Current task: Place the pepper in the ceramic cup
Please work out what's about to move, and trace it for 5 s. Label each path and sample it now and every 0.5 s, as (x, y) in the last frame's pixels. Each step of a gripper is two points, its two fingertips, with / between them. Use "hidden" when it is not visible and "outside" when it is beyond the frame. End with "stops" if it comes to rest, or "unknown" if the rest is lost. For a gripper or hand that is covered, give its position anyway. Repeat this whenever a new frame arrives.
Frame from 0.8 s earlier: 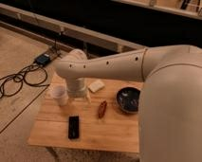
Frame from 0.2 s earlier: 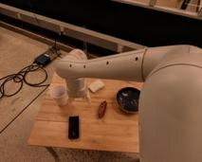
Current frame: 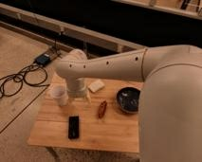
robot's right gripper: (70, 108)/(90, 106) (70, 108)/(90, 106) (70, 108)/(90, 106) (70, 108)/(90, 106) (83, 104)/(100, 102) (92, 100)/(108, 99) (94, 104)/(110, 104) (95, 106)/(111, 107) (94, 109)/(110, 109) (97, 110)/(107, 110) (102, 109)/(103, 109)

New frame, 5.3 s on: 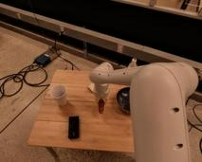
red pepper: (101, 105) (94, 94) (86, 86) (77, 83) (72, 85) (68, 86) (63, 85) (60, 85) (58, 85) stops
robot's right gripper: (100, 105)/(101, 105) (93, 95)/(94, 95) (84, 86)/(86, 86) (75, 82)/(76, 82) (68, 83)/(70, 83) (64, 86)/(65, 85) (58, 84)/(59, 83) (54, 84)/(55, 83) (52, 84)/(53, 83) (48, 87)/(57, 82) (43, 89)/(62, 80)

